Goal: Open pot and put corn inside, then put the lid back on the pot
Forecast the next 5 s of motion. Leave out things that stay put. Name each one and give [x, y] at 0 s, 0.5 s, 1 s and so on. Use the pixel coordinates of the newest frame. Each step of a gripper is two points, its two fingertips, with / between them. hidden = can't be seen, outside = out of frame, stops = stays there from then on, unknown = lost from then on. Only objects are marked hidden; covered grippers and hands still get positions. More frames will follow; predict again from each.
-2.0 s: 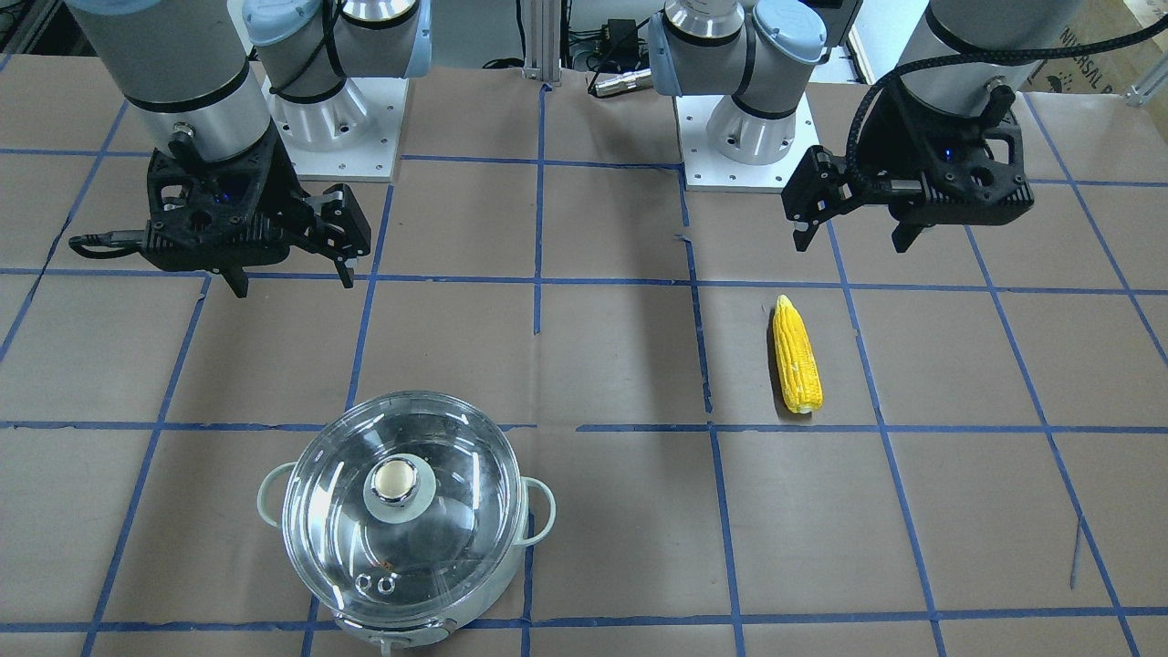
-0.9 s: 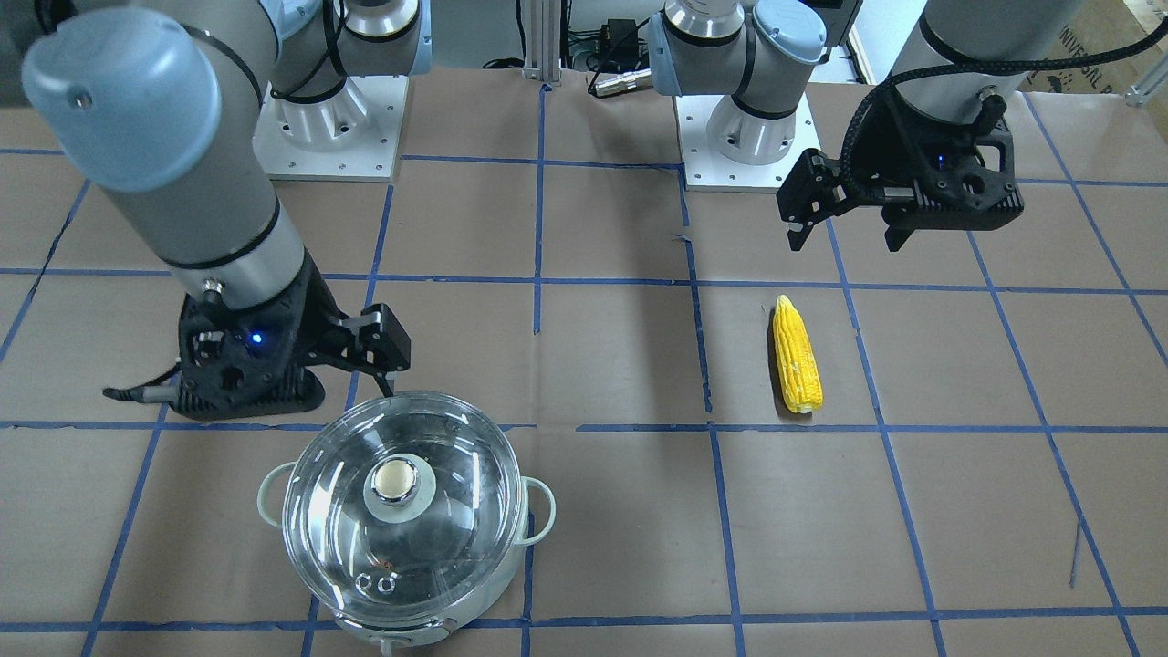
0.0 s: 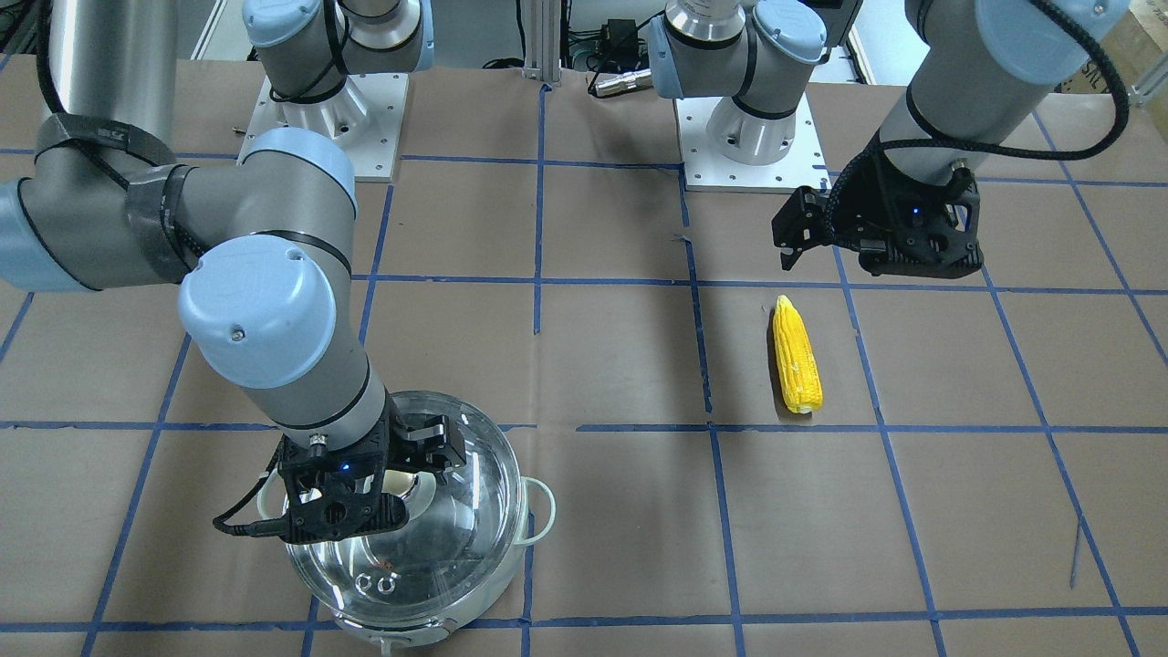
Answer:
glass pot lid with knob: [402, 500] [400, 500] [368, 465] [319, 410] [269, 355] [239, 347] [210, 340] [188, 336] [188, 336] [205, 342] [225, 350]
yellow corn cob: [796, 356] [796, 356] [796, 356] [796, 356] [796, 356] [738, 376] [677, 396] [596, 425] [453, 479] [424, 497] [410, 511]
robot's left gripper: [867, 269]/[786, 264] [868, 306]/[798, 302] [856, 340]/[795, 336] [830, 362]/[773, 358] [814, 368]/[774, 365] [810, 376]/[783, 374] [743, 401]/[711, 397] [608, 434]/[583, 432] [469, 483]/[444, 482] [439, 506]/[415, 506] [470, 518]/[394, 518]
robot's right gripper: [435, 475]/[347, 488] [419, 476]/[356, 484] [409, 473]/[361, 479] [376, 411]/[323, 417] [283, 323]/[227, 328] [205, 300]/[153, 302] [195, 304]/[143, 306] [194, 305]/[142, 307] [195, 304]/[143, 306] [200, 303]/[147, 306] [235, 306]/[184, 312]

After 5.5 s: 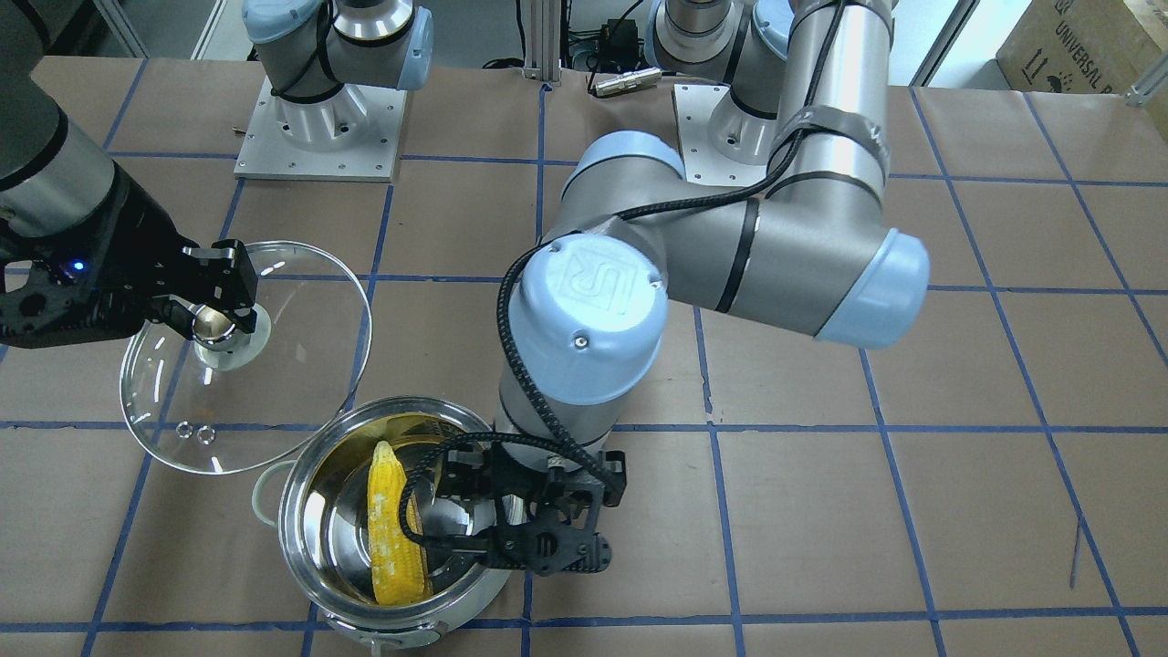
glass pot lid with knob: [246, 358] [317, 413] [345, 436] [370, 457] [390, 475] [394, 488] [396, 492] [398, 495] stops
robot's left gripper: [573, 509]/[479, 505] [769, 381]/[676, 375] [846, 237]/[759, 232] [855, 232]/[768, 228] [866, 232]/[779, 231] [867, 240]/[780, 239] stops
robot's right gripper: [251, 325]/[201, 330] [325, 381]/[275, 389] [372, 423]/[322, 434] [396, 434]/[348, 445] [401, 442]/[353, 453] [404, 459]/[357, 471] [407, 466]/[359, 478] [408, 468]/[361, 480] [409, 474]/[362, 486] [416, 484]/[354, 500] [442, 476]/[352, 498]

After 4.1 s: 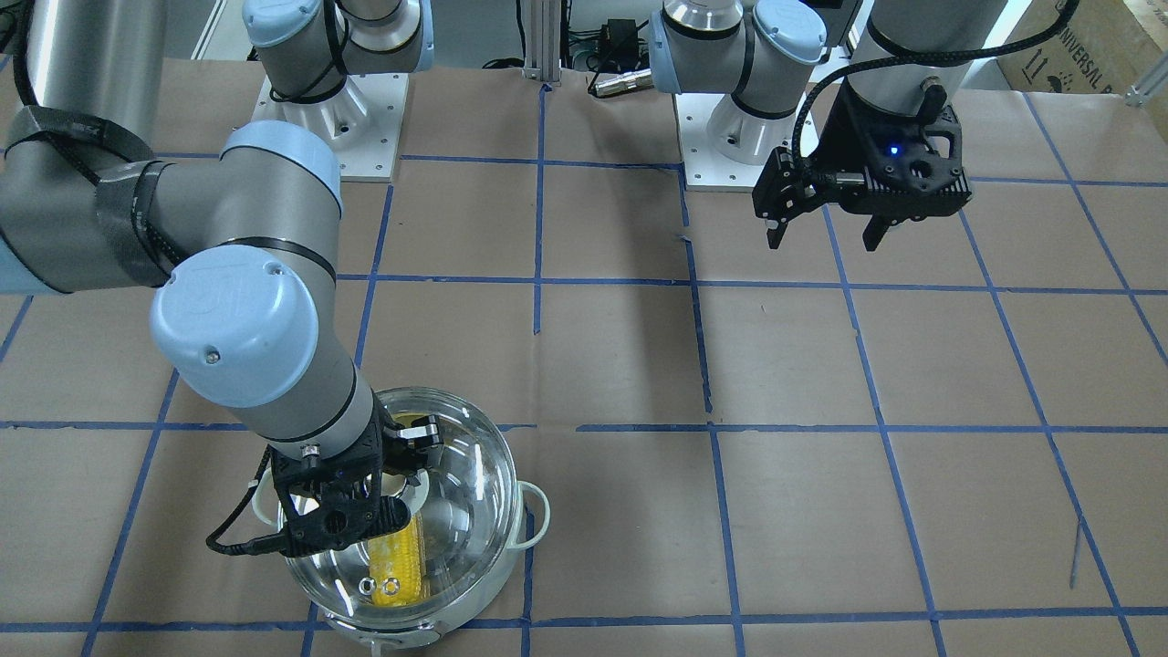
robot's right gripper: [409, 475]/[361, 487] [420, 485]/[350, 503] [446, 472]/[356, 494] [427, 403]/[331, 422] [420, 341]/[323, 358] [398, 307]/[306, 321] [377, 291]/[284, 303] stops

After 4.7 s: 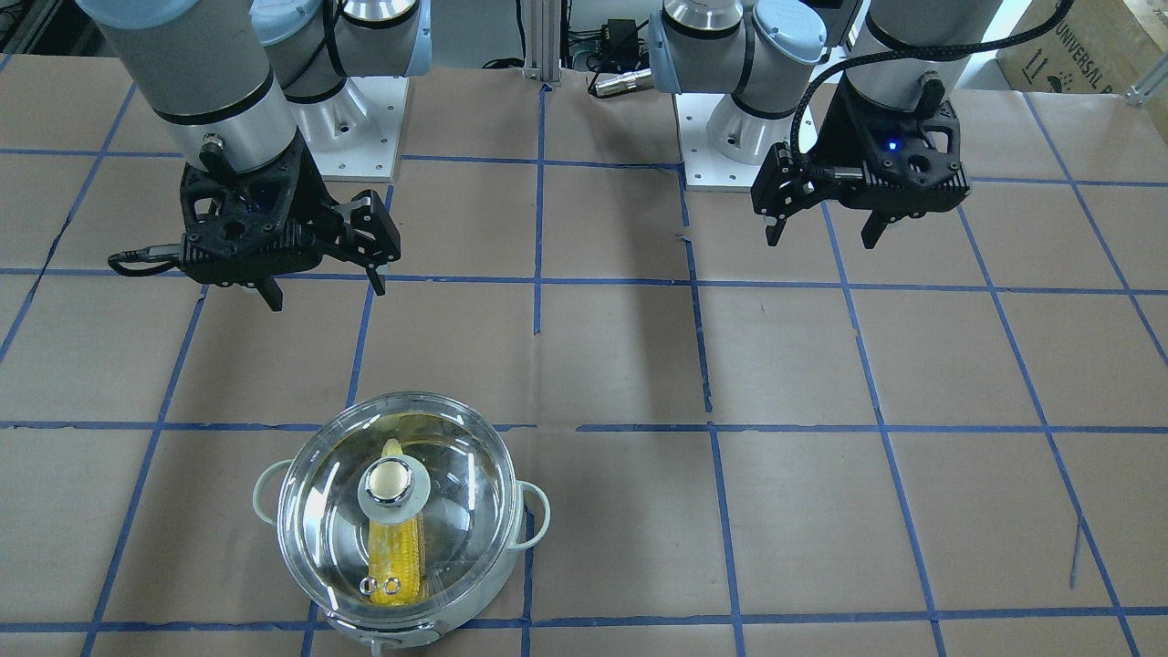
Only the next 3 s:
robot's right gripper: [376, 291]/[283, 304] [368, 282]/[275, 293] [360, 264]/[269, 272] [356, 255]/[267, 262] [358, 250]/[269, 258] stops

